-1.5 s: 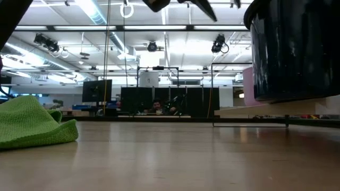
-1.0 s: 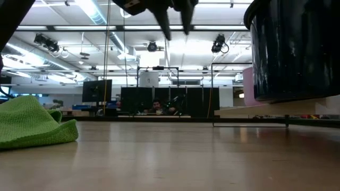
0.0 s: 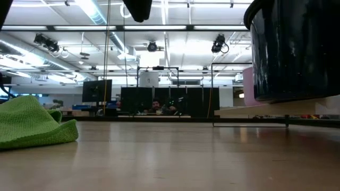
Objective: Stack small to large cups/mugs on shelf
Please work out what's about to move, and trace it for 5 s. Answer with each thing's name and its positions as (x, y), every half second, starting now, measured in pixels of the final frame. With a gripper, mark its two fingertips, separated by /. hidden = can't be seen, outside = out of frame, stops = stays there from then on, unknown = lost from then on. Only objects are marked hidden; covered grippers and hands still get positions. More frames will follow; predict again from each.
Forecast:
black enamel mug: (302, 47) (302, 47) (302, 47) (302, 47) (302, 47) (302, 47) (302, 47) (302, 47) (302, 47) (308, 46) (312, 46)
robot's left gripper: (140, 23)/(144, 21) (165, 27)/(169, 24) (189, 32)/(194, 28) (164, 17)/(166, 16) outside outside (129, 17)/(130, 16) (219, 37)/(219, 37) (252, 20)/(252, 19) (262, 11)/(263, 9) (267, 15)/(269, 10)
robot's right gripper: outside/(338, 9) outside outside outside outside outside outside outside outside outside outside

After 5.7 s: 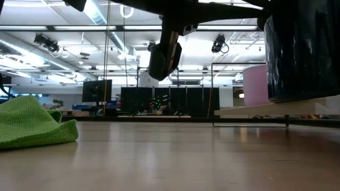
black enamel mug: (313, 46) (313, 46) (313, 46) (313, 46) (313, 46) (313, 46) (313, 46) (315, 45) (317, 41) (325, 36) (335, 43)
robot's left gripper: (269, 10)/(271, 5) (269, 10)/(271, 5) (270, 5)/(272, 2) (264, 20)/(266, 17) (259, 36)/(261, 32) (258, 39)/(260, 35) (260, 37)/(261, 34) stops
robot's right gripper: outside outside outside outside outside outside (333, 17)/outside (338, 21)/outside outside outside outside

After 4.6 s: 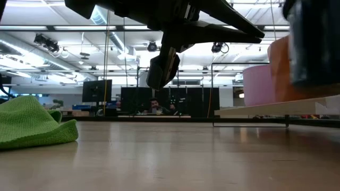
black enamel mug: (329, 34) (336, 45) (337, 48) stops
robot's left gripper: (260, 36)/(261, 34) (260, 37)/(262, 33) (260, 37)/(262, 33) (260, 36)/(262, 34) (260, 36)/(261, 34) (260, 37)/(262, 33) (259, 38)/(262, 32) outside outside outside outside

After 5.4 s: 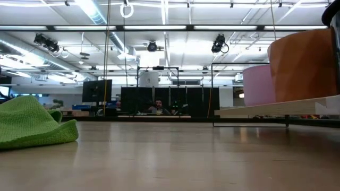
robot's left gripper: outside outside outside outside outside outside outside outside outside (84, 19)/(84, 18) (85, 21)/(85, 20)

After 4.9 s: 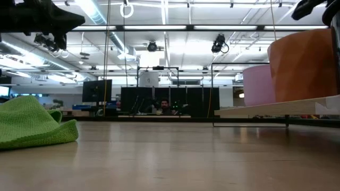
robot's left gripper: (85, 21)/(84, 19) (87, 31)/(87, 30) (91, 43)/(91, 42) (92, 48)/(92, 47) stops
robot's right gripper: outside outside outside outside/(271, 3) (272, 6)/(269, 11) (270, 21)/(267, 25) (270, 32)/(266, 35) stops

